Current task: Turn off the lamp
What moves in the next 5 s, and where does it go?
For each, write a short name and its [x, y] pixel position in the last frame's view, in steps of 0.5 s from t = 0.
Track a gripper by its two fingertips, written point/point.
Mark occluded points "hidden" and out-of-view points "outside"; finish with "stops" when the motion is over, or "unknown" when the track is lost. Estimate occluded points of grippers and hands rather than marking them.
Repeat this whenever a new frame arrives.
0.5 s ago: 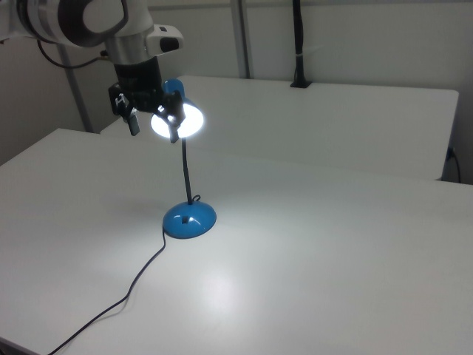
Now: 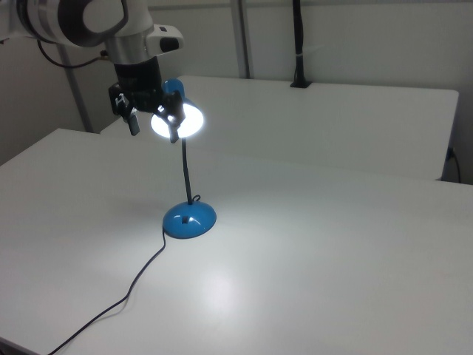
gripper: [175, 140]/[139, 134] [175, 141]/[139, 135] [173, 157]/[129, 157] [182, 201]/[146, 201] [180, 221]/[180, 221] [189, 227]/[189, 227] [188, 223]/[187, 223] [184, 219]/[184, 219] [184, 220]/[184, 220] [184, 221]/[184, 221] [183, 224]/[183, 224]

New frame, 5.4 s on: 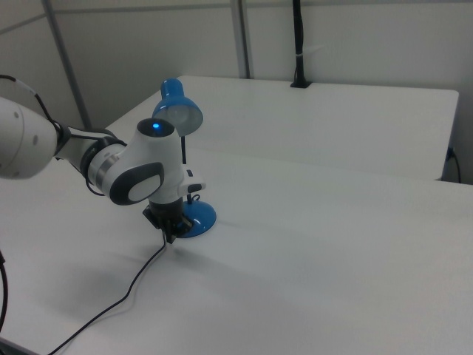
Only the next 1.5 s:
gripper: [174, 241]/[173, 241] [152, 230]/[152, 230] [154, 167]/[144, 165] [174, 139]/[137, 135]

